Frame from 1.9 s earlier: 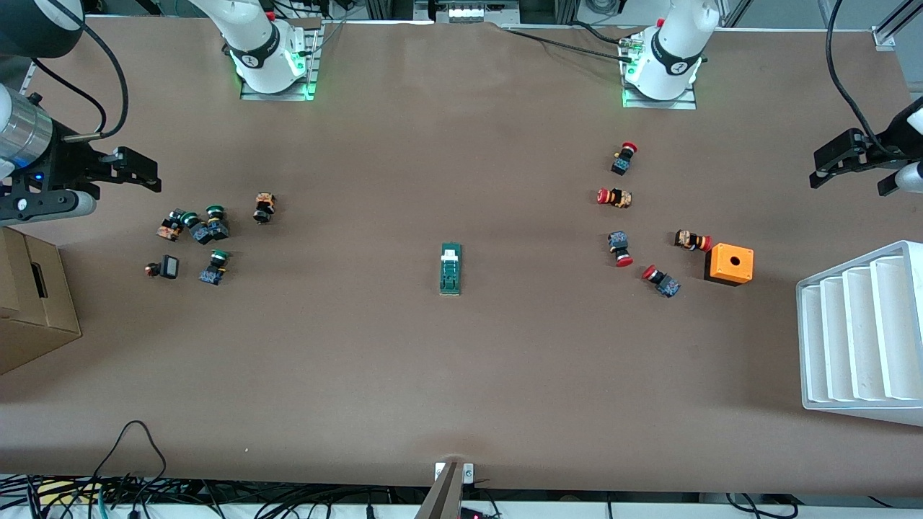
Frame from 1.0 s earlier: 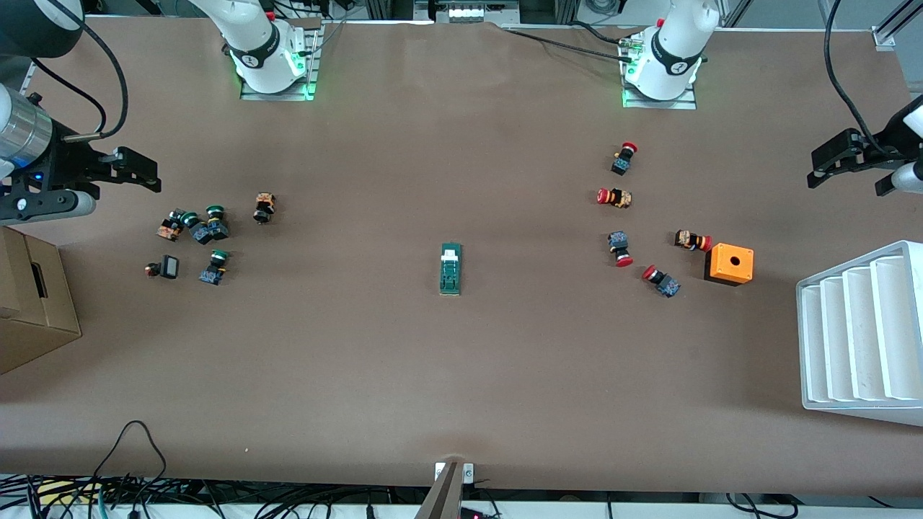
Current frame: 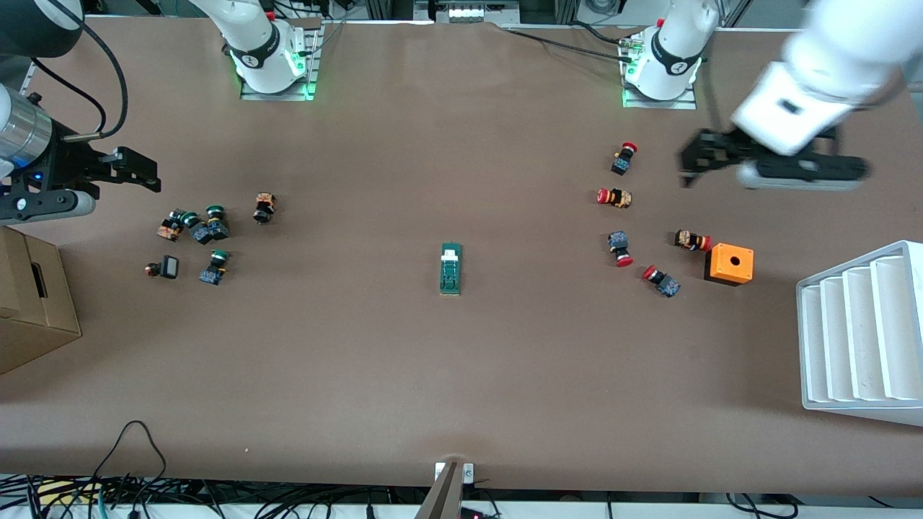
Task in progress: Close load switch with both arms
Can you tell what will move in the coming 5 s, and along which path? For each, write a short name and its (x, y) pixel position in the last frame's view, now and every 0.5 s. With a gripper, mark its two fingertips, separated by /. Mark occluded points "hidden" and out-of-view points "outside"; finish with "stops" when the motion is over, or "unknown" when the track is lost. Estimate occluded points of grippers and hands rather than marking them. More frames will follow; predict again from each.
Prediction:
robot's left gripper: (682, 182)/(741, 184) (562, 200)/(616, 198) (496, 214)/(544, 208) (454, 233)/(496, 228) (436, 243)/(476, 242) (438, 252)/(476, 253) (429, 250)/(466, 251) (432, 255)/(468, 257) (432, 257)/(468, 259) (432, 258)/(466, 260) (441, 262)/(460, 263)
robot's right gripper: (101, 194)/(157, 187) (101, 194)/(157, 187) (101, 194)/(157, 187) (98, 194)/(154, 188) (98, 194)/(154, 188) (90, 194)/(146, 189) (102, 199)/(156, 197) (132, 212)/(183, 210) (225, 233)/(270, 244) (318, 258)/(353, 282) (396, 263)/(421, 292)

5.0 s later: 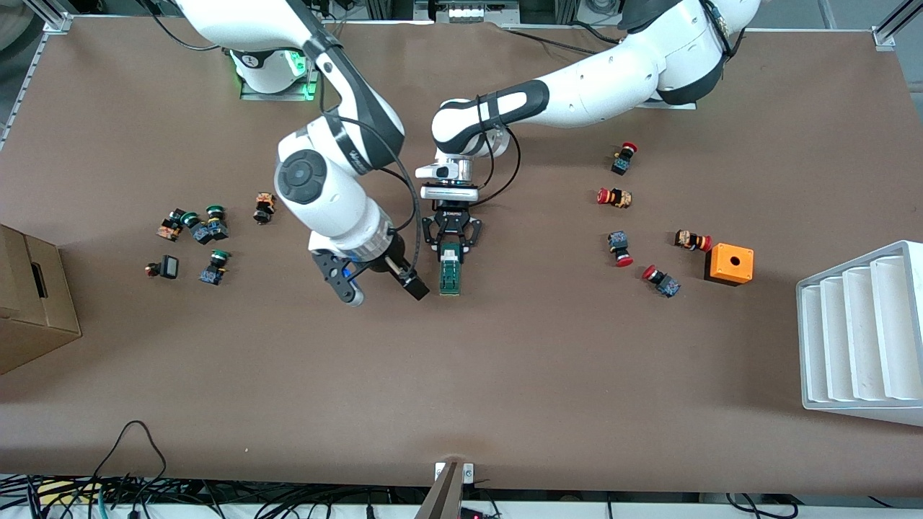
robot's right gripper: (399, 263)/(423, 292) (428, 246)/(444, 273) (435, 240)/(447, 263) (439, 245)/(450, 265) (444, 247)/(454, 268) (447, 248)/(457, 268) (447, 248)/(456, 267) (449, 251)/(455, 264) (449, 252)/(454, 263) (451, 263)/(456, 274) (453, 263)/(458, 274)

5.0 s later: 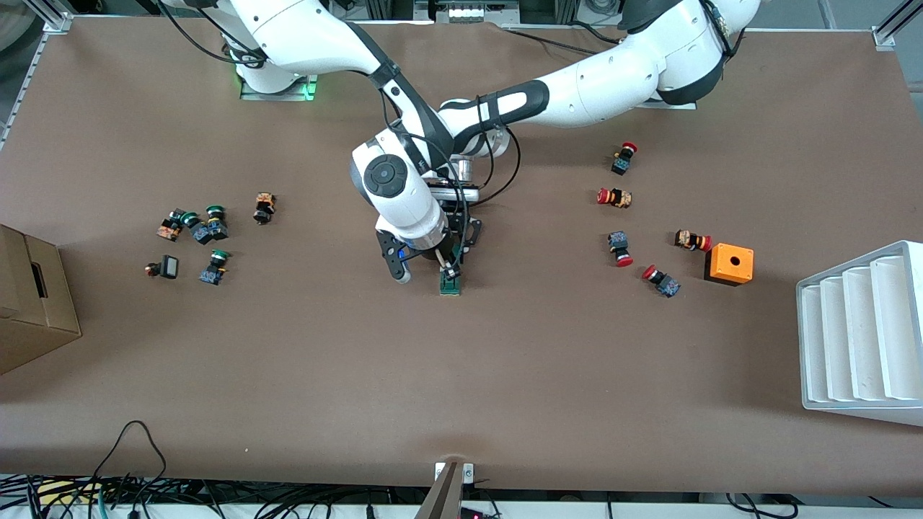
white load switch lever: (450, 268) (450, 269) (450, 274) (450, 278) (450, 282) (450, 286) stops
robot's right gripper: (453, 264)/(457, 274) (452, 265)/(456, 274) (448, 268)/(452, 277) (446, 271)/(450, 281) (444, 277)/(448, 287) (447, 283)/(451, 294) (444, 286)/(448, 297) (444, 287)/(448, 297) (444, 287)/(448, 298) (442, 289)/(446, 299) (422, 291)/(430, 315)

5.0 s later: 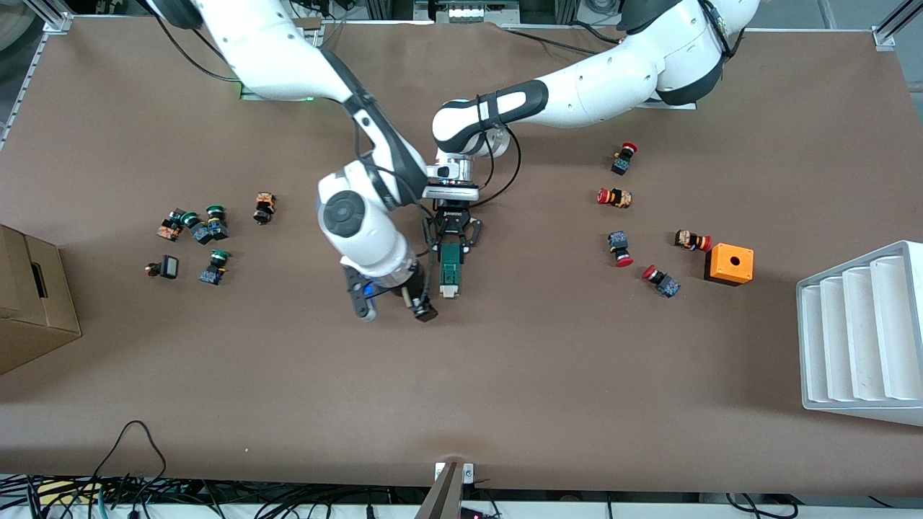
robot's left gripper: (441, 262)/(460, 263) (440, 263)/(465, 264) (439, 257)/(476, 257) (424, 225)/(463, 222) (437, 209)/(479, 202) (470, 238)/(516, 227) (586, 274)/(637, 268) (693, 263)/(746, 260) (762, 212)/(818, 207) (791, 161)/(850, 157) (807, 139)/(869, 135)
robot's right gripper: (426, 292)/(433, 313) (352, 286)/(375, 317) (264, 259)/(299, 279) (169, 228)/(210, 236) (115, 203)/(164, 205) (108, 204)/(161, 204) (105, 204)/(158, 204) (99, 203)/(153, 199) (87, 204)/(143, 199) stops

